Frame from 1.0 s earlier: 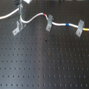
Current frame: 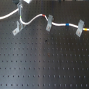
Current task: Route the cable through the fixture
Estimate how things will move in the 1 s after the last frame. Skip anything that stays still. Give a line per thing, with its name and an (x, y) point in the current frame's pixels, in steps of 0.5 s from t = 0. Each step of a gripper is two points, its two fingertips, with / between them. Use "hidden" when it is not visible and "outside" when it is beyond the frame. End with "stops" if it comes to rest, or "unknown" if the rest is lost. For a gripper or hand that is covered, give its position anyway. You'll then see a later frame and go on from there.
robot gripper: (20, 16)/(21, 16) (18, 16)/(19, 16) (17, 17)/(19, 16)

